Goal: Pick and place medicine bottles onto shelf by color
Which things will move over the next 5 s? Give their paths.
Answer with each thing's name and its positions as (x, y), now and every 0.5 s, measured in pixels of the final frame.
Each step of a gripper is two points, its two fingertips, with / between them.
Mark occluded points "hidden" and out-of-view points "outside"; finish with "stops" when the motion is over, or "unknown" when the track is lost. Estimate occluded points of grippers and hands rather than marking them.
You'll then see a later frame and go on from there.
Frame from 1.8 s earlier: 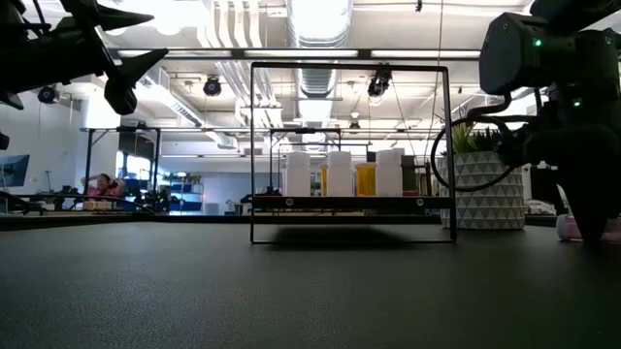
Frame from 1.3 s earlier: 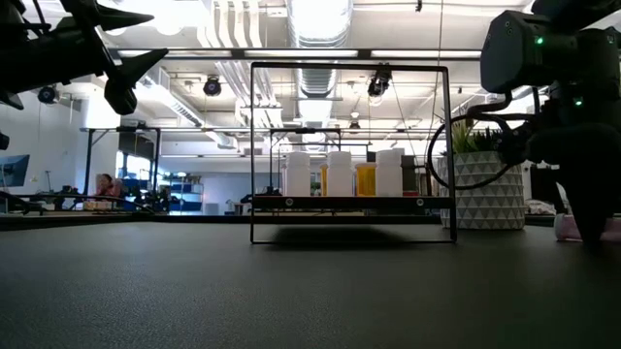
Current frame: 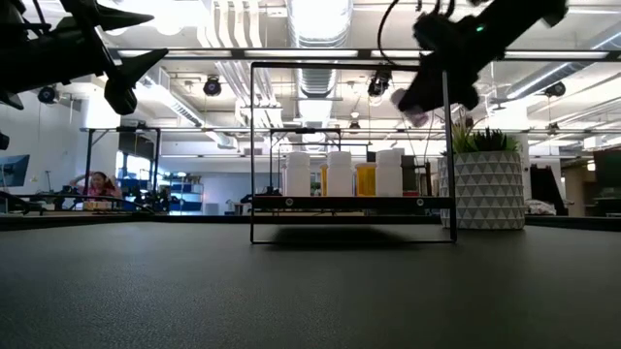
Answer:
pink translucent bottle: (409, 108) (374, 113) (381, 120) (388, 130) (390, 147) (383, 161) (379, 168) (377, 170) (375, 172) (374, 174) hidden
right gripper: (397, 108)/(406, 113) (361, 112)/(369, 116) (369, 118)/(376, 122) (376, 127)/(382, 130) (379, 145)/(384, 148) (372, 160)/(377, 162) (368, 167)/(374, 169) (366, 169)/(372, 170) (363, 170)/(369, 171) (361, 173)/(367, 174) (360, 175)/(366, 176)

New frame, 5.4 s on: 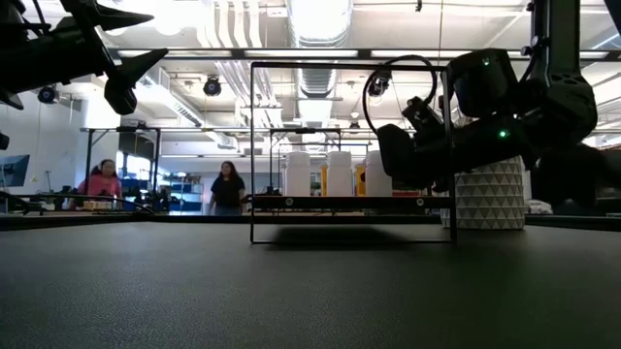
right gripper: (360, 177)/(366, 178) (358, 180)/(364, 180) (356, 176)/(363, 177) (358, 147)/(368, 152) (363, 111)/(375, 120) (380, 52)/(389, 65) (402, 19)/(407, 35) (431, 26)/(431, 43) (461, 33)/(454, 52) (477, 35)/(468, 53) (489, 34)/(479, 52)

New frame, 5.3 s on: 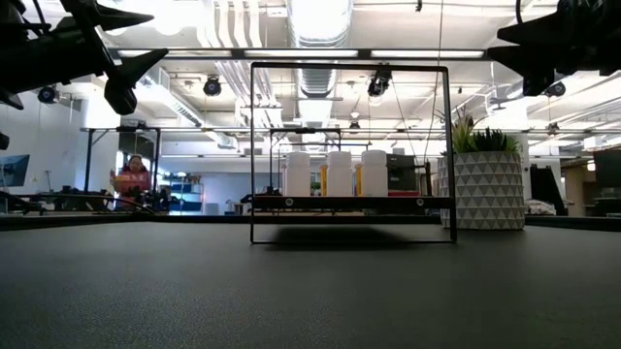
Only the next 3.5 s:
right gripper: (497, 34)/(486, 51) (495, 40)/(485, 57) (493, 46)/(483, 63) (492, 51)/(482, 68) stops

